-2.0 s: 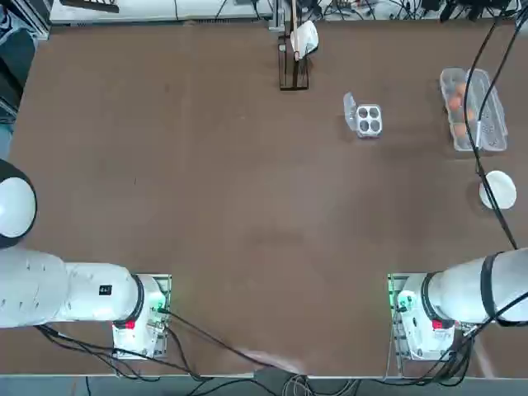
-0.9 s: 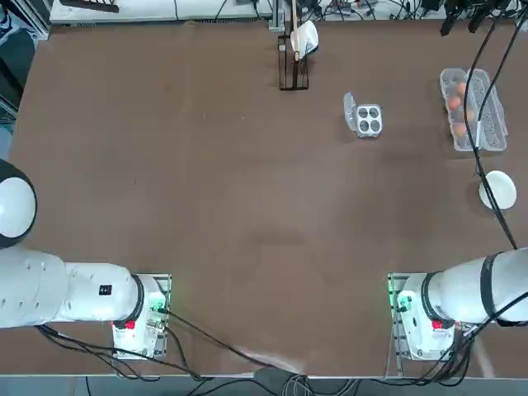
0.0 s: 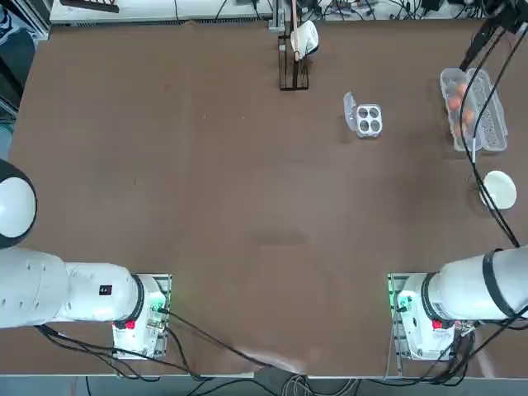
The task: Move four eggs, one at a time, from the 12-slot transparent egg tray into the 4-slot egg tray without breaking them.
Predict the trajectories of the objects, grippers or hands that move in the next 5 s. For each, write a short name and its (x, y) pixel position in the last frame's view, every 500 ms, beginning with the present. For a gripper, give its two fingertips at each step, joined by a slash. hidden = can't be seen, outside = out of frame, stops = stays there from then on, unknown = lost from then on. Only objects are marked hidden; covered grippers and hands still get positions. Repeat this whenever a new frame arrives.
right black two-finger gripper: (463, 69)/(469, 54) (467, 94)/(469, 69) (465, 113)/(467, 87) (464, 126)/(465, 101) (463, 133)/(463, 109) (461, 138)/(461, 115) (460, 141)/(460, 120) (460, 142)/(459, 121) (459, 140)/(459, 121) (458, 138)/(457, 120) (459, 136)/(458, 120)

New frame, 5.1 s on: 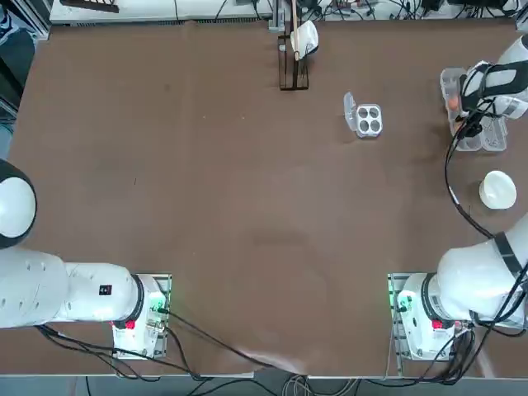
brown egg: (460, 126) (466, 118) (476, 99) (455, 92) (408, 97) (388, 104) (373, 110) (370, 114) (368, 119) (366, 121) (365, 123)
right black two-finger gripper: (460, 135)/(458, 120) (465, 127)/(464, 110) (476, 108)/(476, 91) (452, 101)/(456, 86) (401, 104)/(408, 92) (382, 110)/(390, 99) (366, 114)/(375, 105) (363, 118)/(373, 108) (361, 122)/(371, 113) (360, 124)/(370, 115) (358, 125)/(371, 116)

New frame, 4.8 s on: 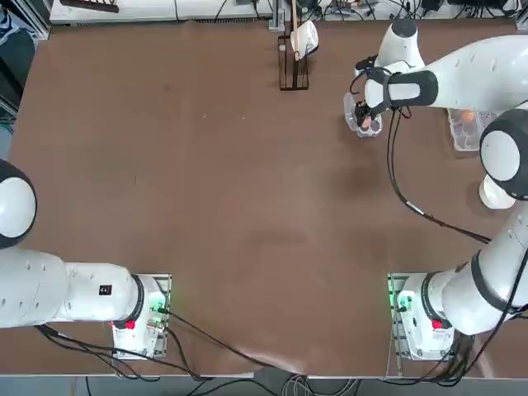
right black two-finger gripper: (359, 125)/(370, 116) (356, 125)/(372, 116) (364, 115)/(380, 102) (402, 107)/(418, 95) (436, 101)/(449, 87) (448, 103)/(450, 80) (455, 106)/(452, 82) (456, 112)/(453, 89) (456, 114)/(452, 92) stops

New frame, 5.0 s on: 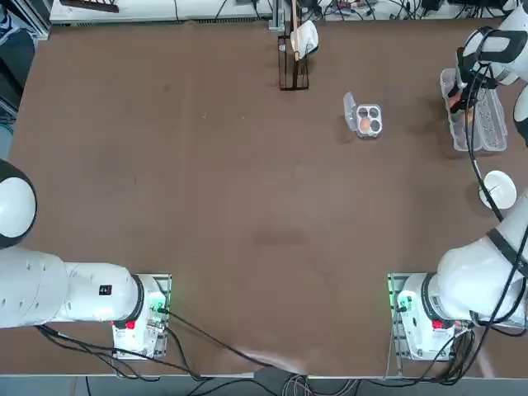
brown egg: (455, 102) (457, 96) (459, 83) (433, 88) (413, 92) (393, 96) (377, 99) (368, 103) (365, 107) stops
right black two-finger gripper: (453, 111)/(450, 95) (456, 104)/(454, 87) (457, 92)/(456, 75) (431, 97)/(436, 81) (409, 98)/(416, 85) (387, 100)/(397, 89) (370, 101)/(383, 93) (361, 104)/(375, 99) (358, 107)/(372, 104) stops

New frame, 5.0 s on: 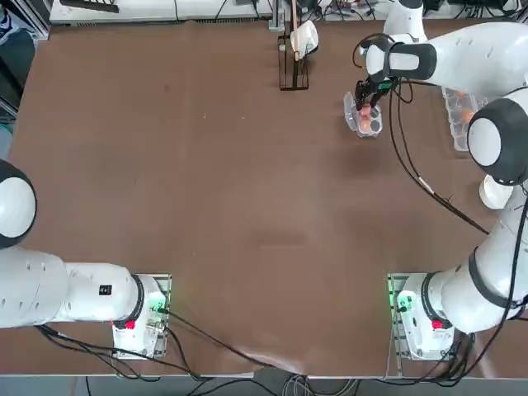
right black two-finger gripper: (359, 109)/(372, 106) (357, 106)/(375, 102) (376, 100)/(394, 92) (413, 100)/(427, 86) (446, 105)/(451, 86) (465, 112)/(464, 90) (469, 115)/(467, 92) (472, 118)/(470, 95) (472, 122)/(469, 99) (471, 127)/(467, 104) (470, 127)/(466, 104)

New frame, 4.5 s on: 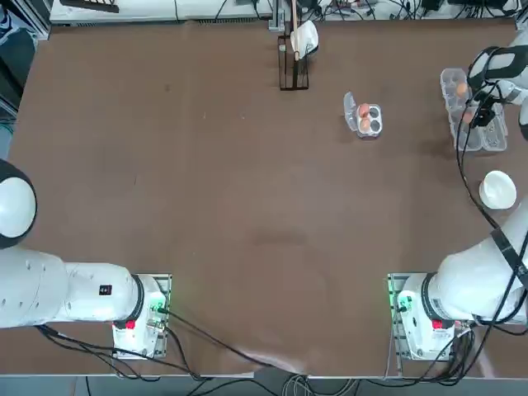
brown egg: (468, 116) (468, 116) (468, 116) (468, 116) (470, 116) (471, 111) (471, 101) (470, 92) (455, 90) (441, 88) (423, 87)
right black two-finger gripper: (471, 127)/(467, 104) (470, 127)/(466, 104) (468, 126)/(466, 105) (468, 126)/(465, 106) (469, 125)/(466, 107) (470, 120)/(467, 102) (471, 111)/(468, 92) (472, 101)/(469, 82) (456, 99)/(456, 81) (440, 96)/(443, 80) (418, 94)/(426, 81)

